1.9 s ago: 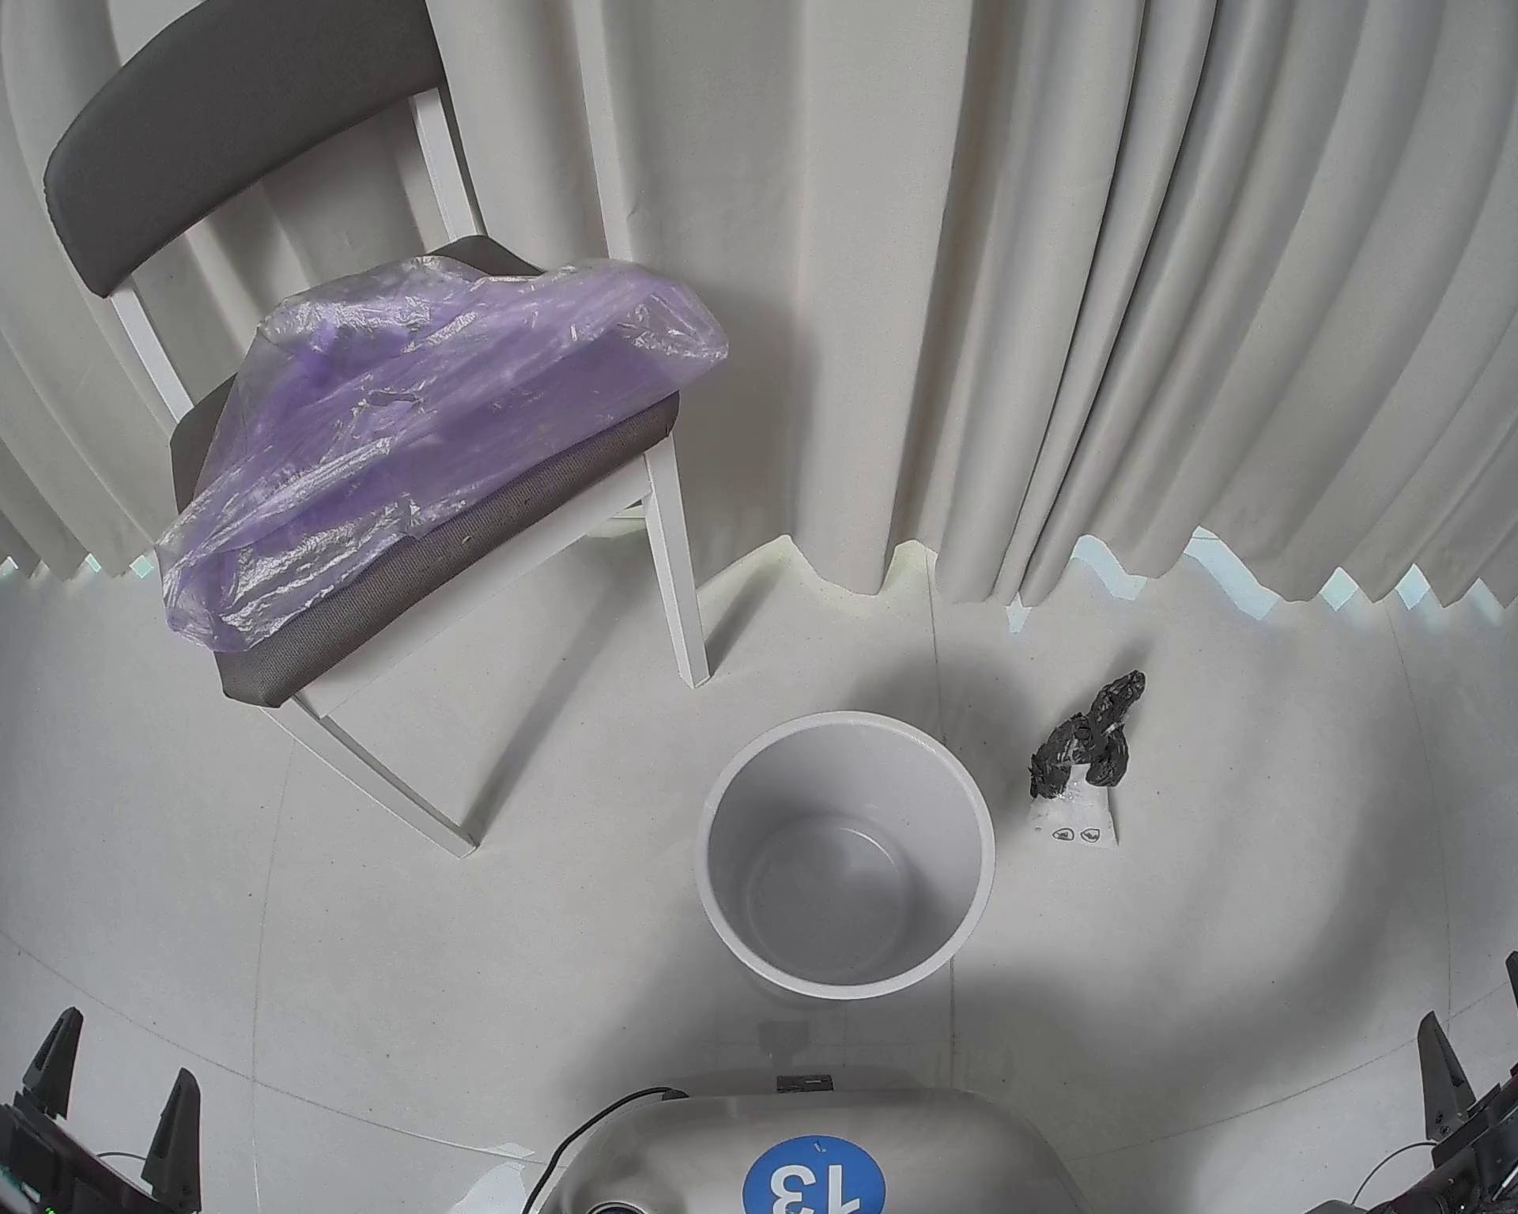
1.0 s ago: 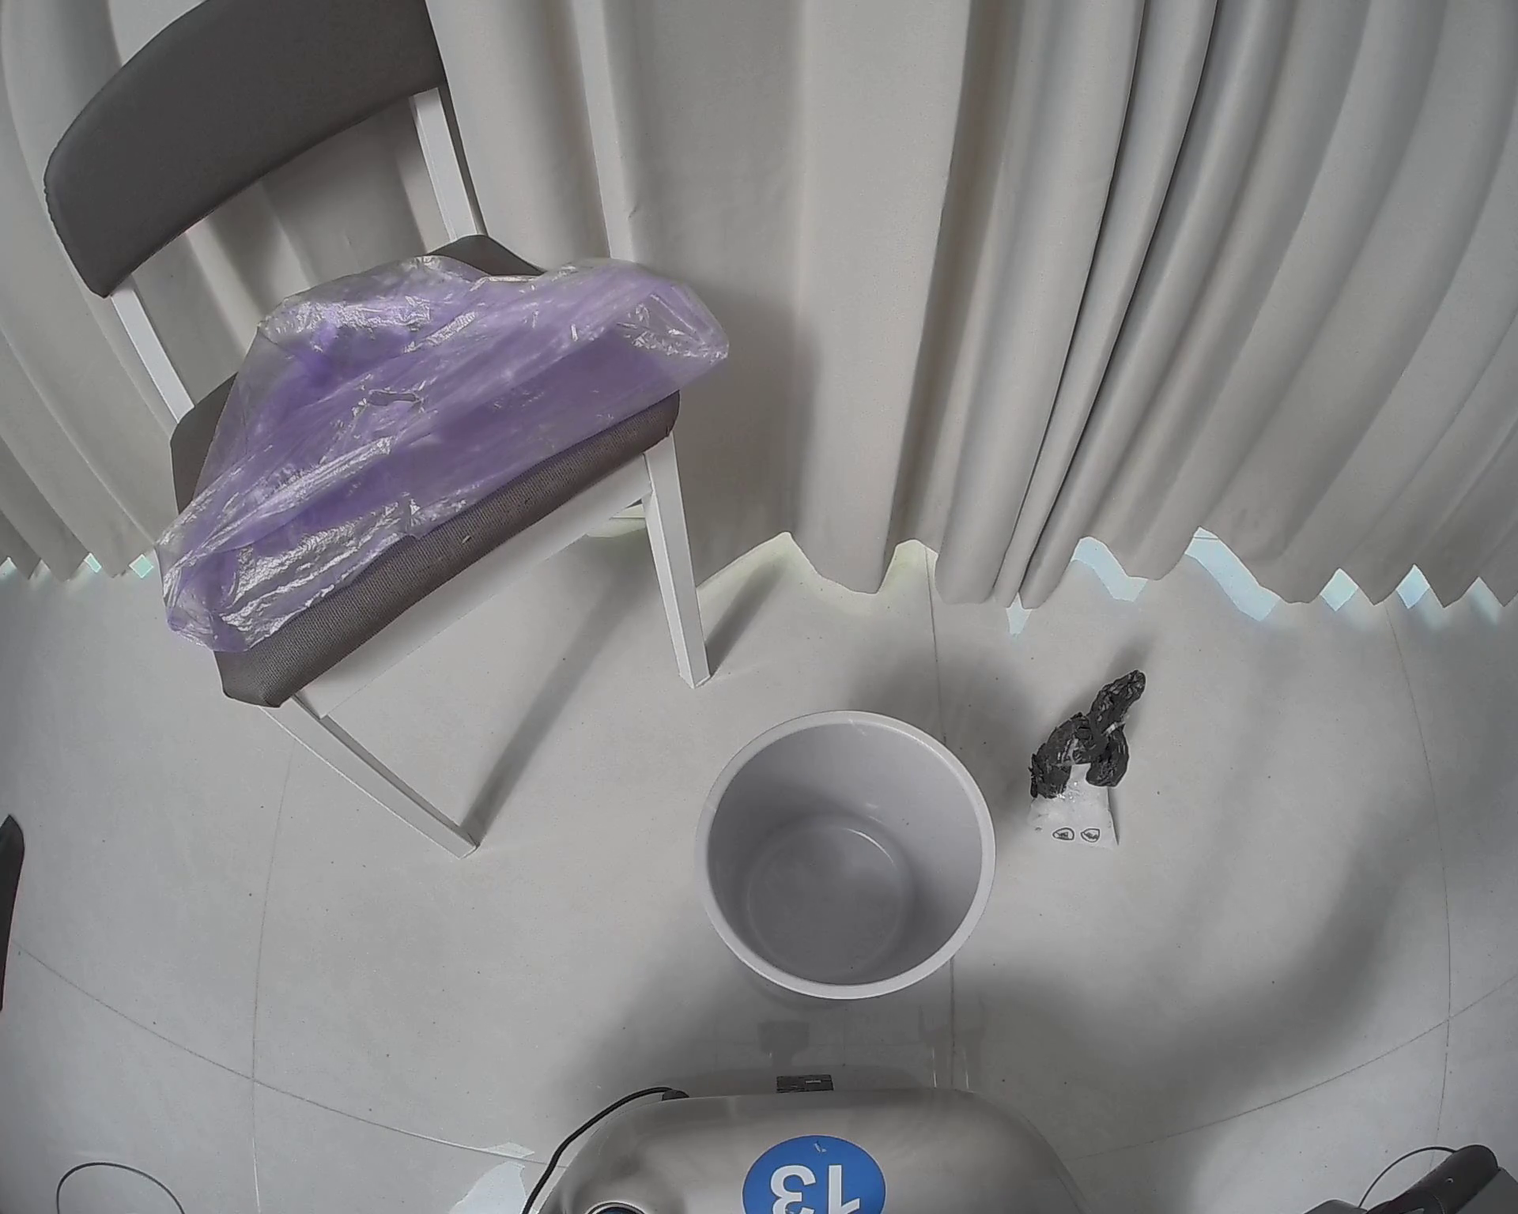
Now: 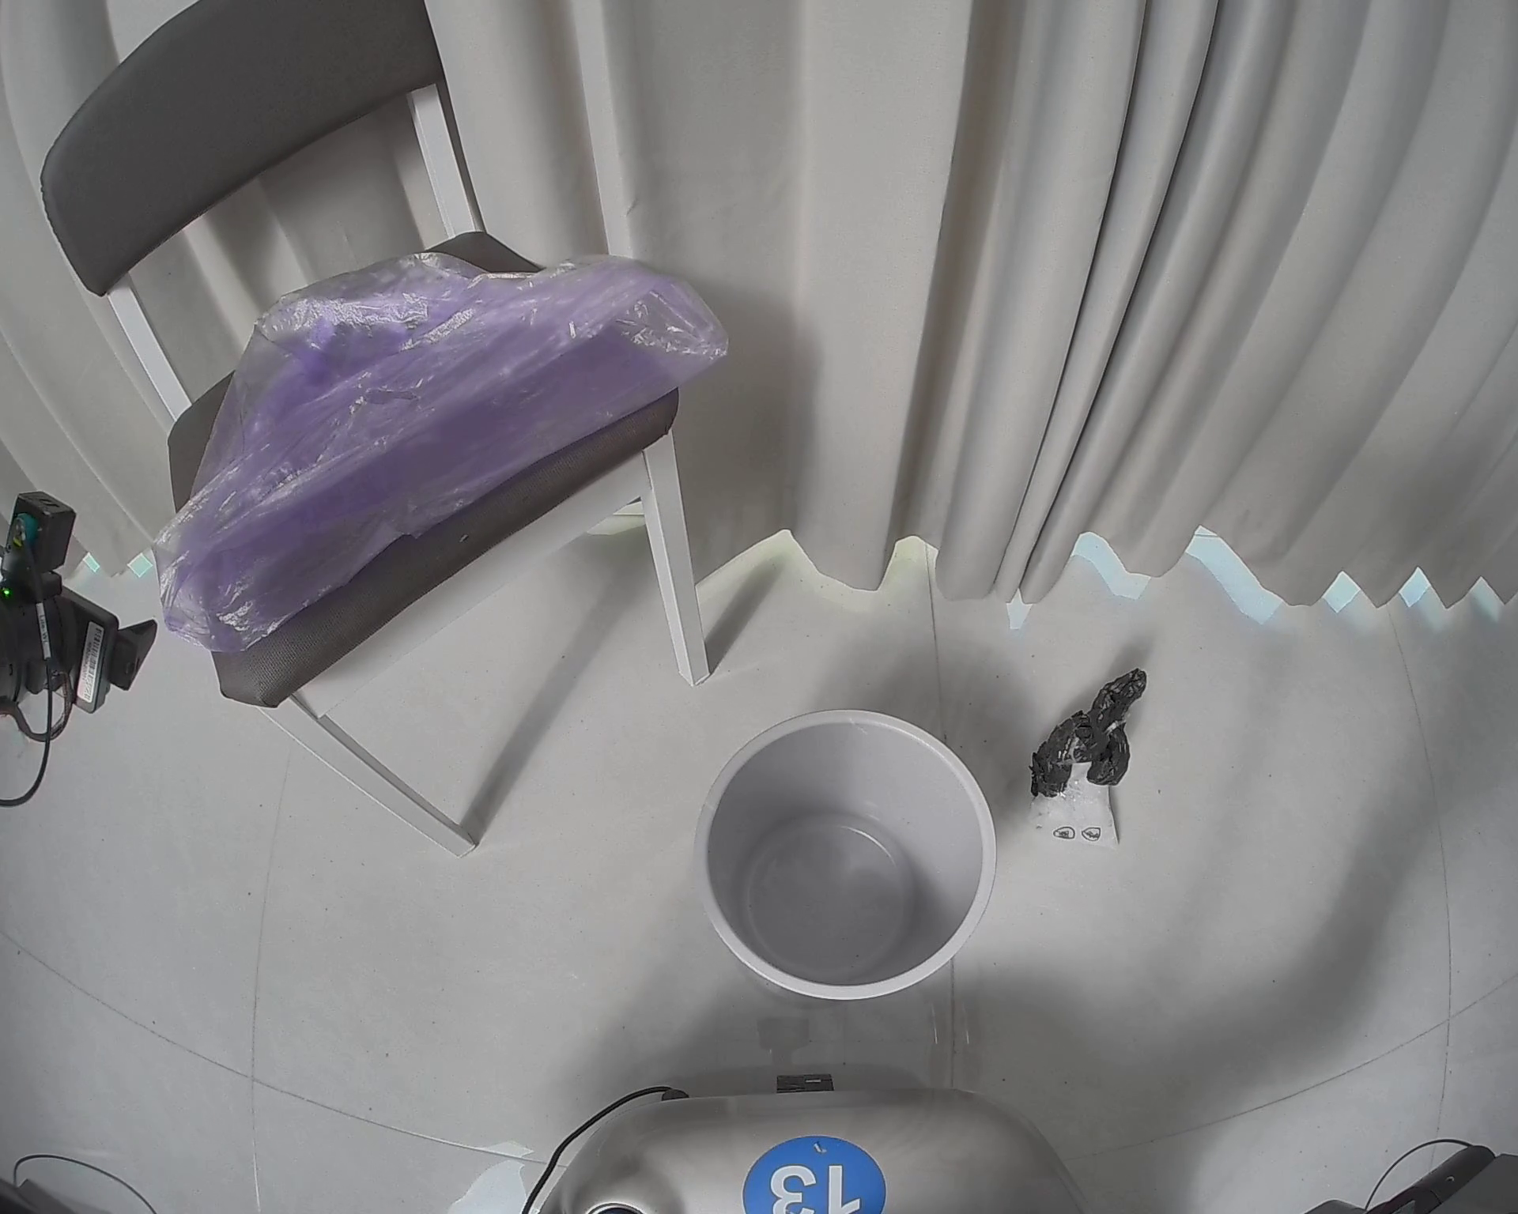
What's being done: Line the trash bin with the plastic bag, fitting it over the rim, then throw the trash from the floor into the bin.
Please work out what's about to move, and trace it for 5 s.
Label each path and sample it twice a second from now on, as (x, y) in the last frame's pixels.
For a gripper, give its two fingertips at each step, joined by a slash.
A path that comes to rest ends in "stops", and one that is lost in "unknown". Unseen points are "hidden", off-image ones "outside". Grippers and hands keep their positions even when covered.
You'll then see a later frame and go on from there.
purple plastic bag: (422, 427) (422, 427) (423, 425) (424, 421) (425, 420) (425, 420) (425, 420) (419, 423) (425, 409) (436, 383) (454, 356)
robot's left gripper: (56, 580)/(157, 642) (92, 535)/(192, 589) (128, 527)/(225, 579) (112, 510)/(209, 554) (112, 531)/(208, 574) (110, 538)/(206, 580) (119, 541)/(197, 575) (149, 556)/(154, 558) (161, 535)/(166, 536) (167, 378)/(172, 379) (242, 210)/(248, 210)
robot's right gripper: outside outside outside outside outside outside outside outside (1487, 587)/outside (1450, 599)/(1489, 565) (1398, 551)/(1454, 560)

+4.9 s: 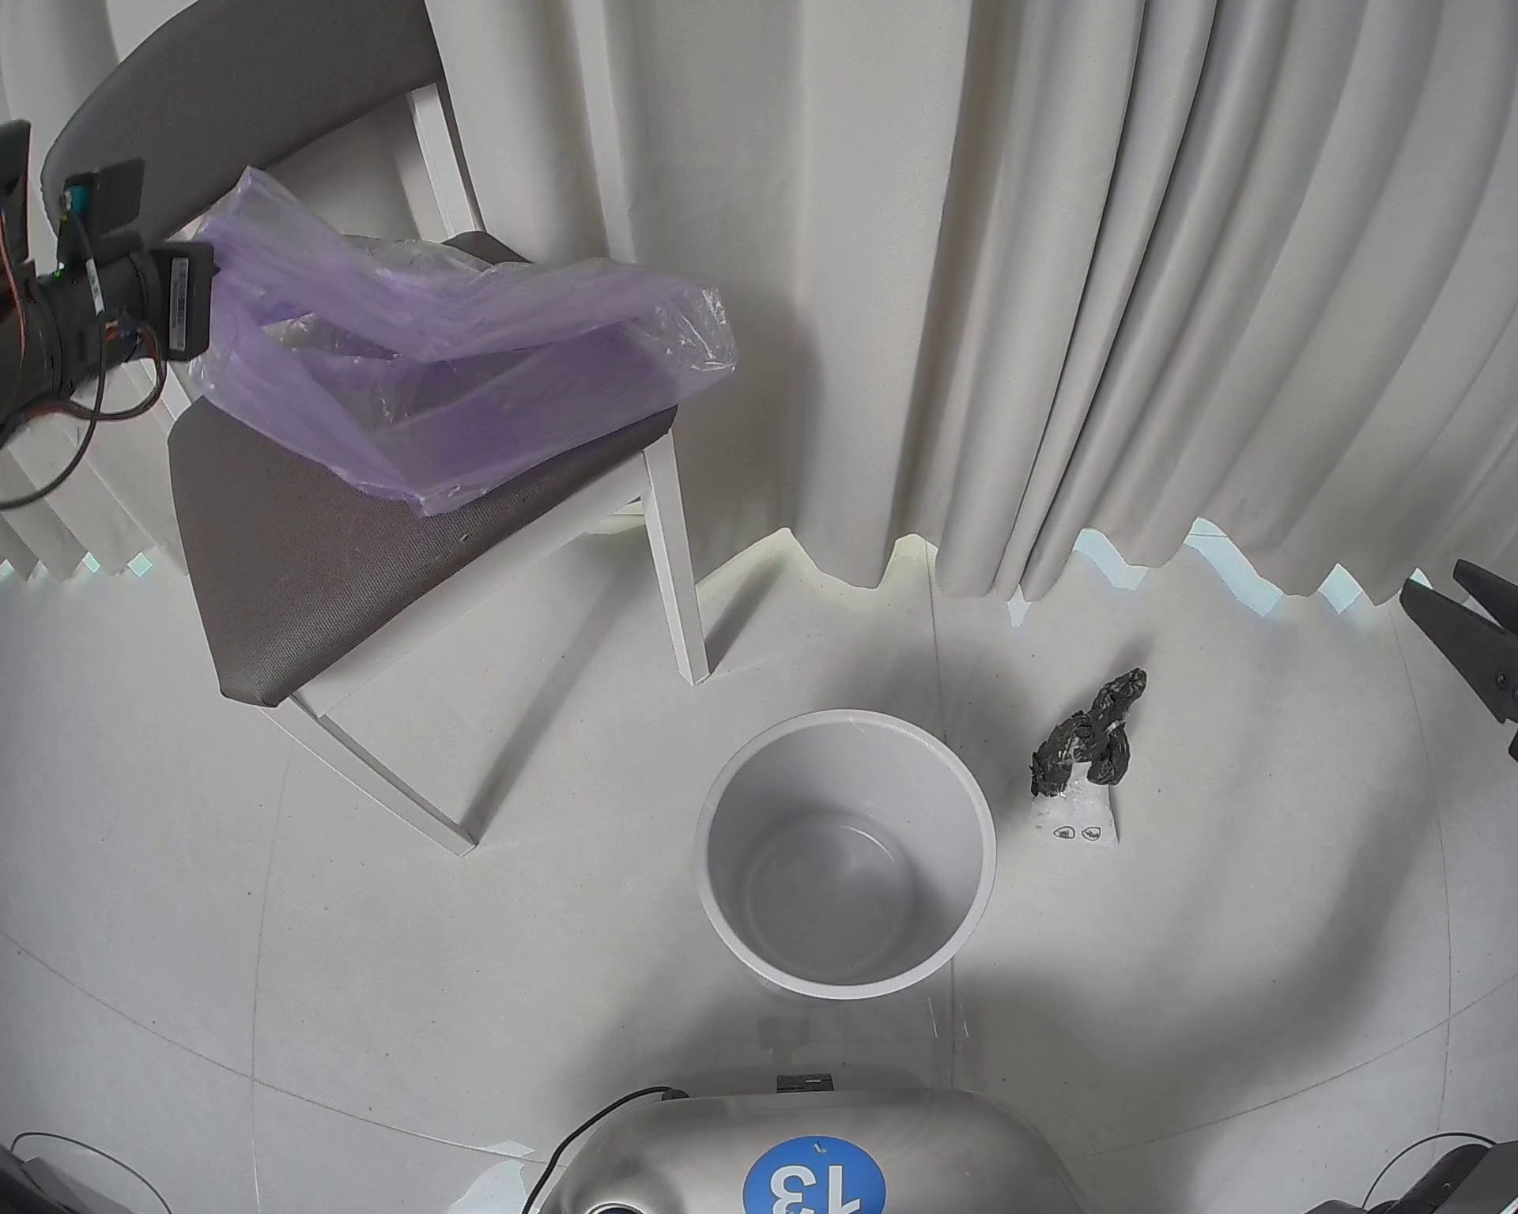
purple plastic bag: (446, 363) (487, 329) (528, 295) (569, 285) (603, 324) (624, 351) (638, 352) (651, 354) (654, 357) (642, 366) (640, 375)
robot's left gripper: (230, 240)/(236, 241) (343, 108)/(350, 108) (451, 40)/(460, 39) (534, 16)/(545, 15) outside outside outside outside stops
robot's right gripper: (1408, 583)/(1459, 575) (1299, 497)/(1373, 525) (1092, 618)/(1204, 619) (926, 764)/(1055, 748) (890, 812)/(1022, 790) (870, 800)/(997, 800) (795, 797)/(930, 797) (784, 676)/(916, 704) (766, 618)/(890, 666) (769, 638)/(889, 684) (775, 679)/(890, 721)

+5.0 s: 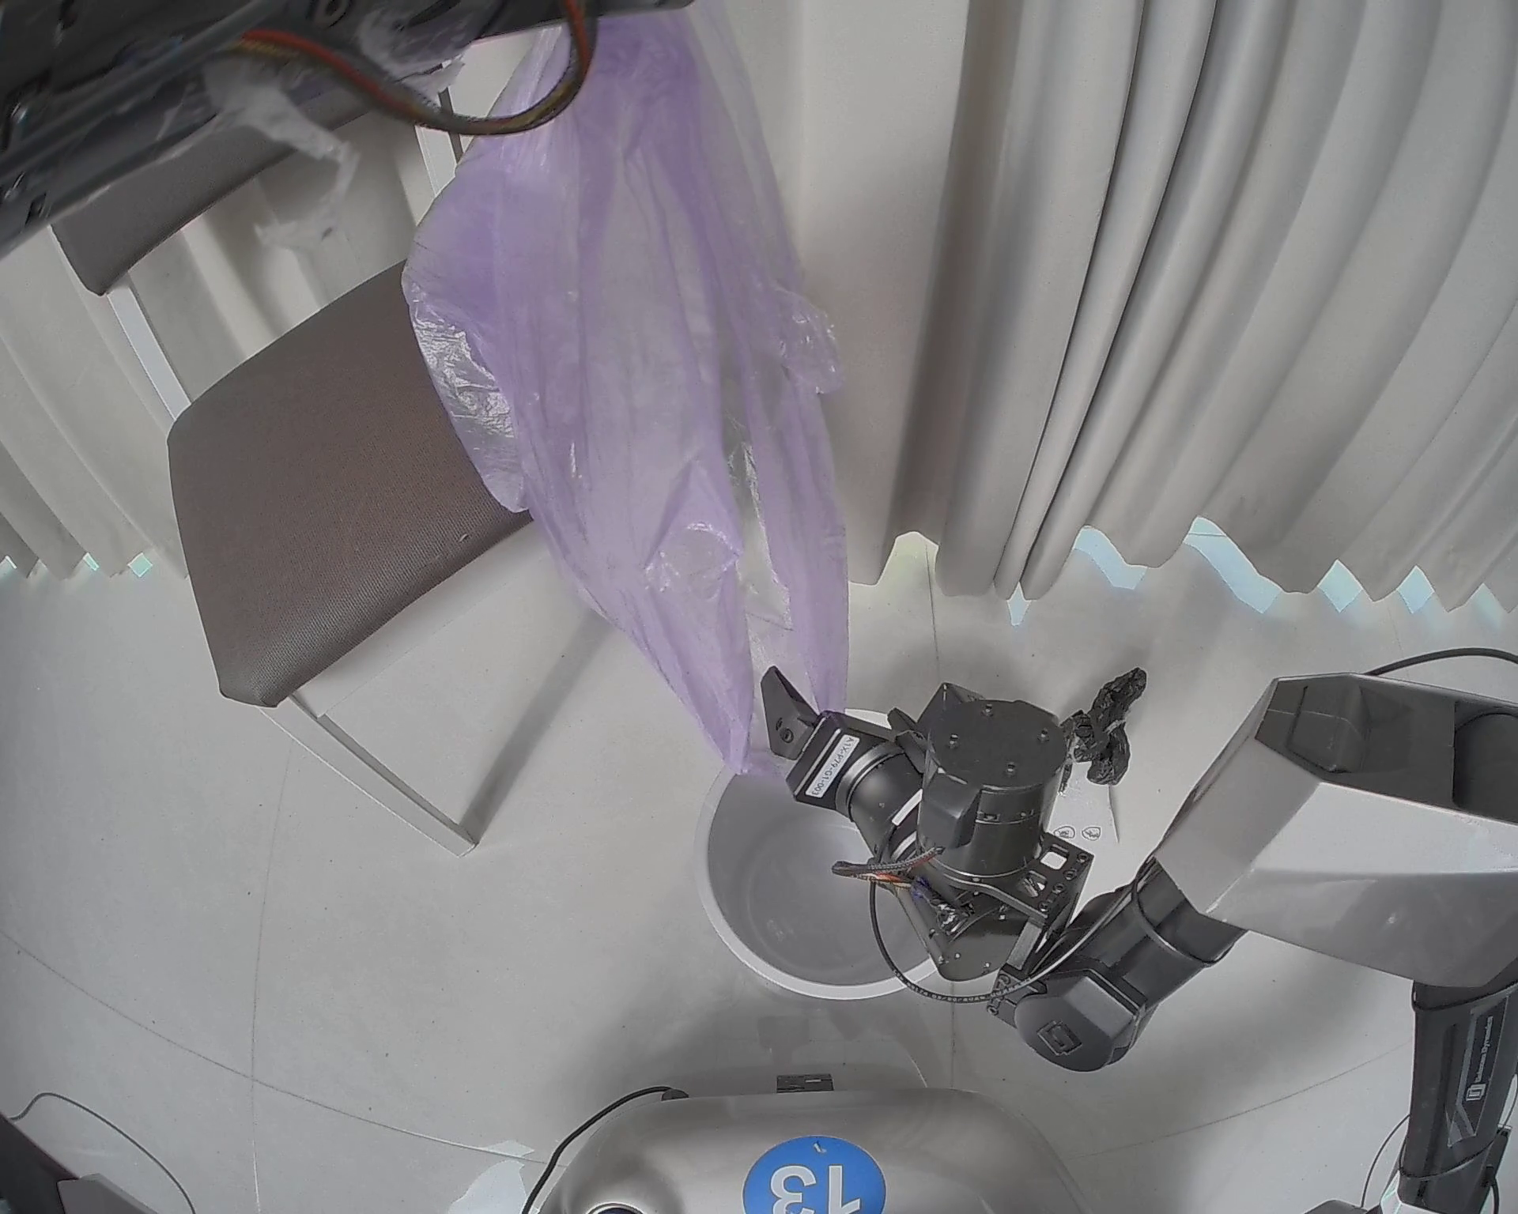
purple plastic bag: (640, 375) (660, 378) (685, 387) (728, 433) (802, 538) (867, 649) (888, 723) (914, 771) (919, 801) (909, 820) (903, 843)
robot's left gripper: outside outside outside (620, 36)/(633, 36) (660, 251)/(671, 254) (653, 417)/(664, 419) (671, 563)/(681, 564) (771, 698)/(780, 699) (820, 767)/(829, 768) (807, 805)/(815, 806) (815, 830)/(822, 831)
robot's right gripper: (775, 679)/(890, 721) (785, 699)/(898, 741) (813, 713)/(897, 743) (901, 705)/(907, 707) (1068, 725)/(1073, 726) (1118, 757)/(1124, 757) (1129, 818)/(1134, 815) (1050, 757)/(1055, 754) (935, 758)/(940, 757) (935, 805)/(941, 804) (984, 809)/(988, 807)

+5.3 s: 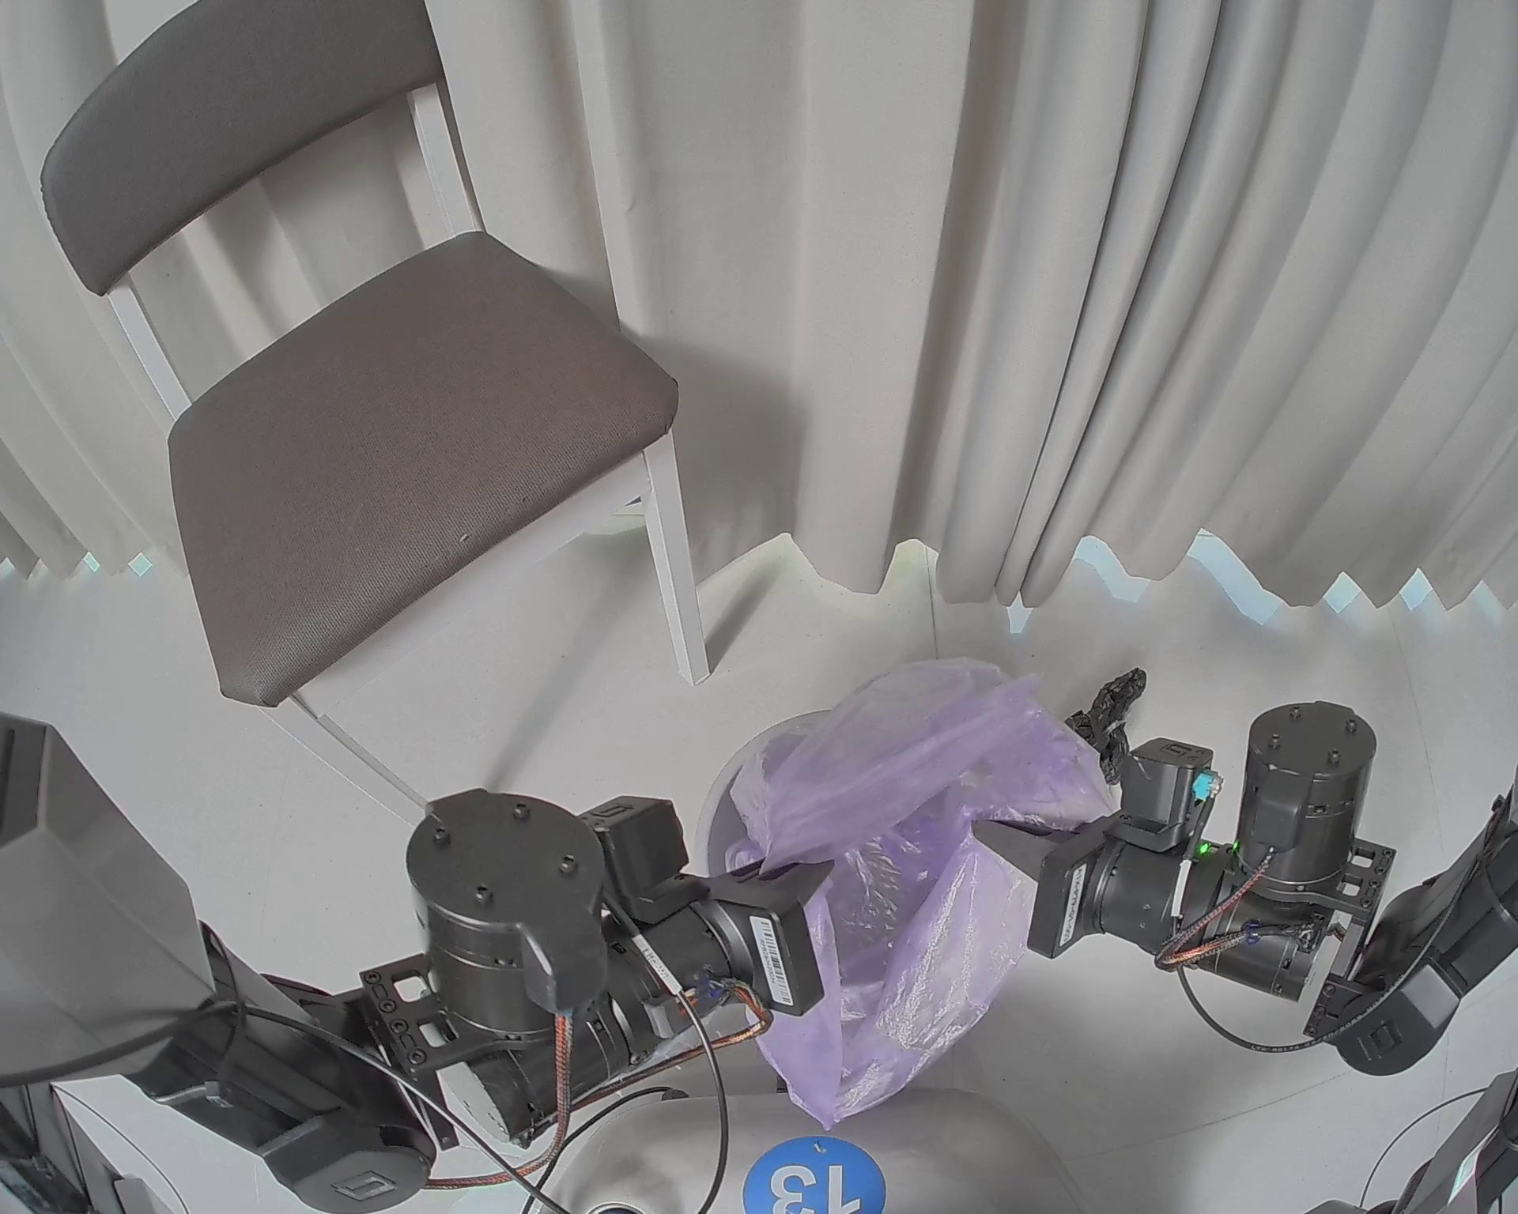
purple plastic bag: (908, 868) (906, 865) (878, 856) (860, 839) (855, 826) (861, 840) (870, 868) (878, 897) (883, 920) (881, 924) (872, 915)
robot's left gripper: (825, 869)/(832, 871) (782, 848)/(788, 848) (726, 822)/(732, 822) (672, 794)/(677, 794) (651, 764)/(656, 763) (656, 758)/(661, 757) (652, 787)/(658, 787) (647, 857)/(653, 859) (637, 900)/(643, 902) (644, 922)/(650, 924) (659, 889)/(665, 890)
robot's right gripper: (978, 830)/(983, 828) (986, 822)/(991, 820) (1004, 787)/(1009, 786) (1027, 741)/(1031, 740) (1052, 717)/(1056, 716) (1093, 801)/(1098, 800) (1125, 853)/(1129, 851) (1122, 907)/(1126, 904) (1137, 938)/(1141, 934) (1128, 948)/(1132, 943) (1093, 899)/(1097, 896)

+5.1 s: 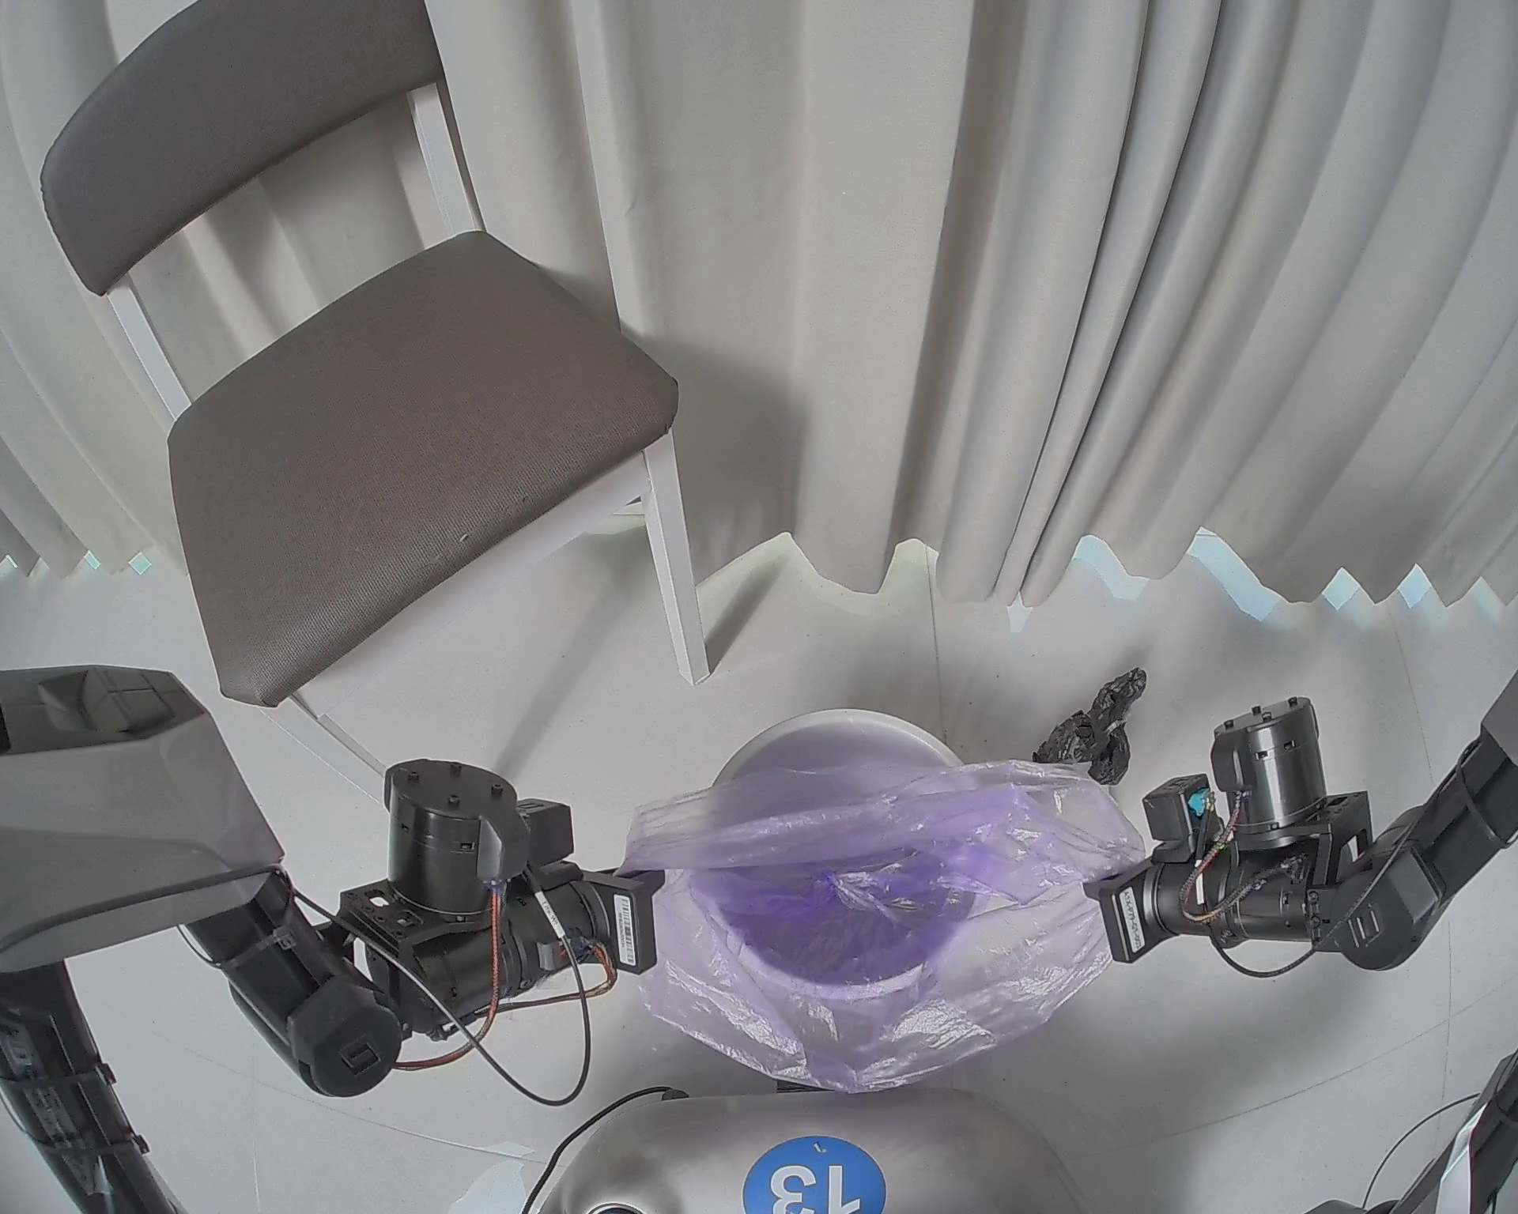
purple plastic bag: (870, 913) (856, 873) (862, 892) (859, 900) (847, 880) (852, 858) (861, 880) (858, 897) (861, 881) (863, 867) (852, 867)
robot's left gripper: (654, 873)/(660, 874) (627, 846)/(632, 846) (637, 845)/(643, 846) (673, 843)/(679, 844) (643, 817)/(648, 818) (664, 809)/(670, 810) (691, 808)/(697, 809) (675, 826)/(681, 827) (675, 801)/(681, 802) (685, 793)/(691, 793) (647, 784)/(653, 785)
robot's right gripper: (1089, 881)/(1093, 879) (1073, 837)/(1078, 835) (1055, 889)/(1060, 885) (1014, 884)/(1019, 881) (1022, 830)/(1027, 828) (1051, 803)/(1055, 801) (1040, 849)/(1045, 847) (1013, 878)/(1017, 874) (1042, 850)/(1047, 847) (1066, 814)/(1071, 811) (1008, 883)/(1013, 880)

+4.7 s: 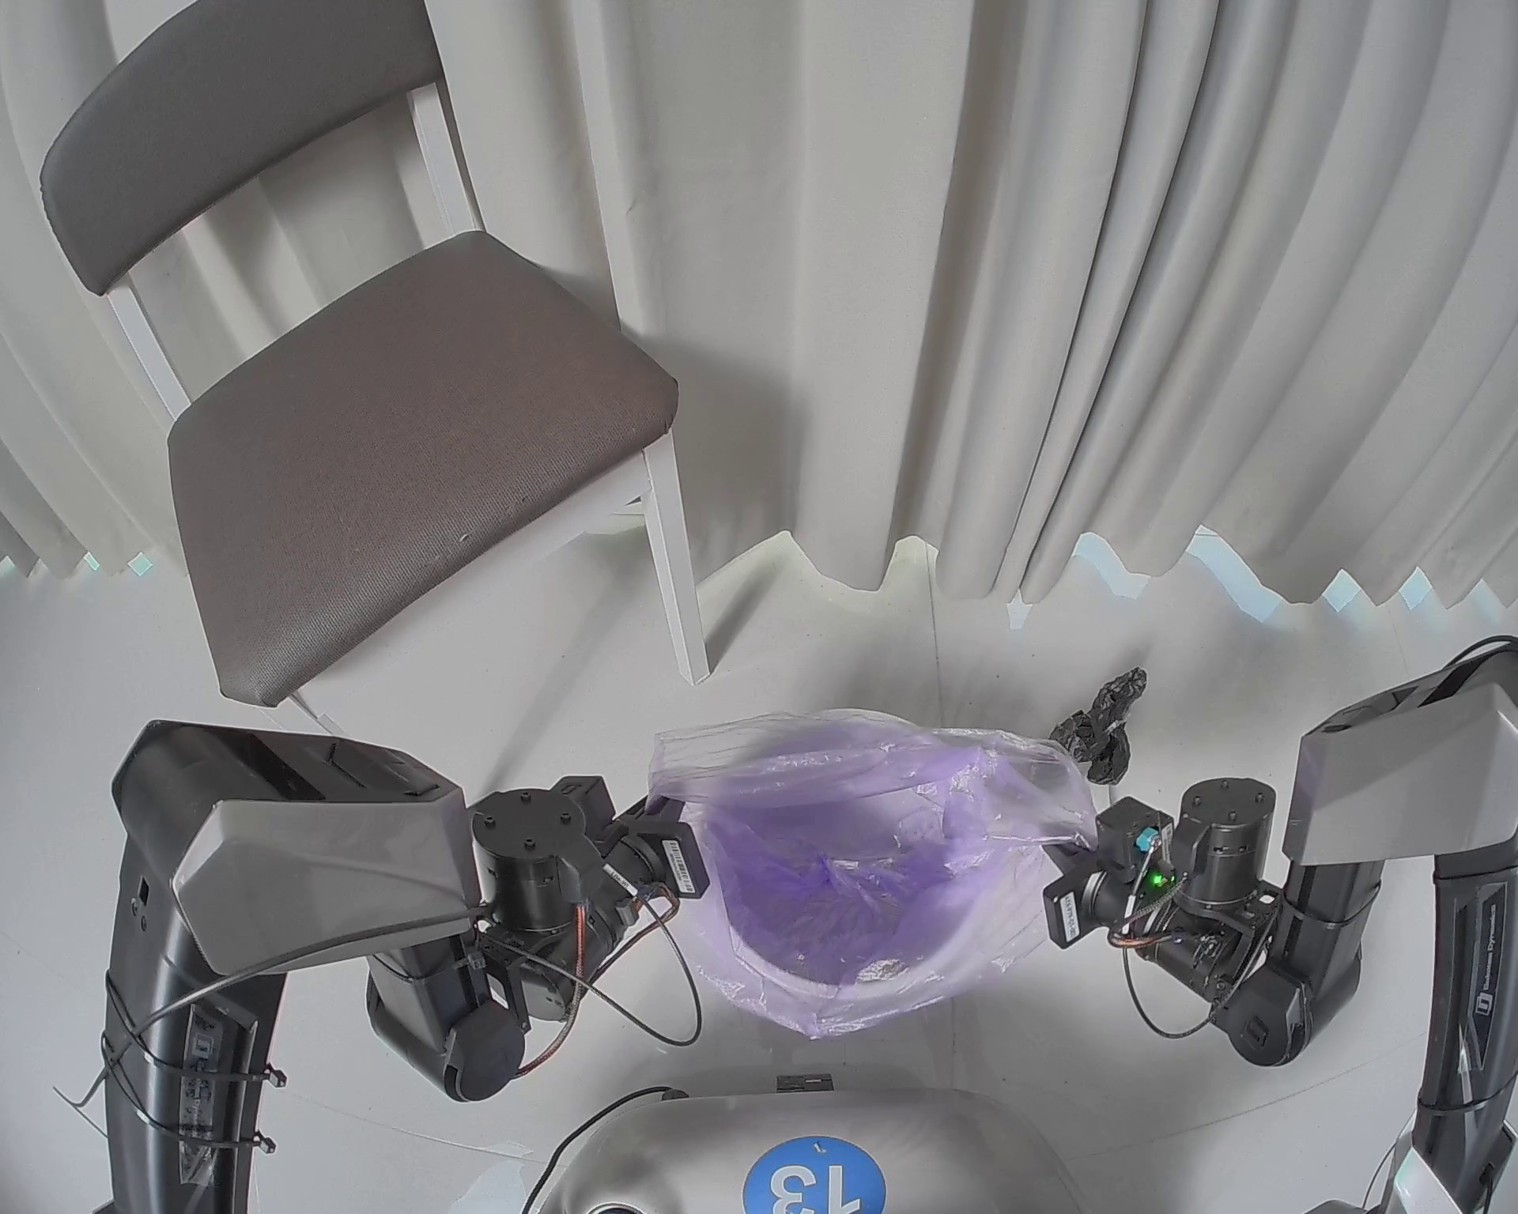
robot's left gripper: (675, 798)/(680, 799) (651, 772)/(657, 772) (665, 778)/(671, 778) (663, 778)/(669, 779) (659, 772)/(664, 772) (656, 771)/(661, 771) (655, 770)/(661, 771) (656, 773)/(661, 773) (652, 776)/(661, 776) (597, 777)/(709, 780) (584, 786)/(694, 802)
robot's right gripper: (1038, 848)/(1042, 845) (1006, 888)/(1011, 885) (1022, 873)/(1026, 870) (1018, 888)/(1023, 885) (1039, 890)/(1043, 887) (1028, 905)/(1032, 902) (999, 932)/(1057, 892) (1019, 950)/(1105, 883) (1063, 944)/(1144, 866) (1036, 871)/(1128, 800) (942, 792)/(1043, 713)

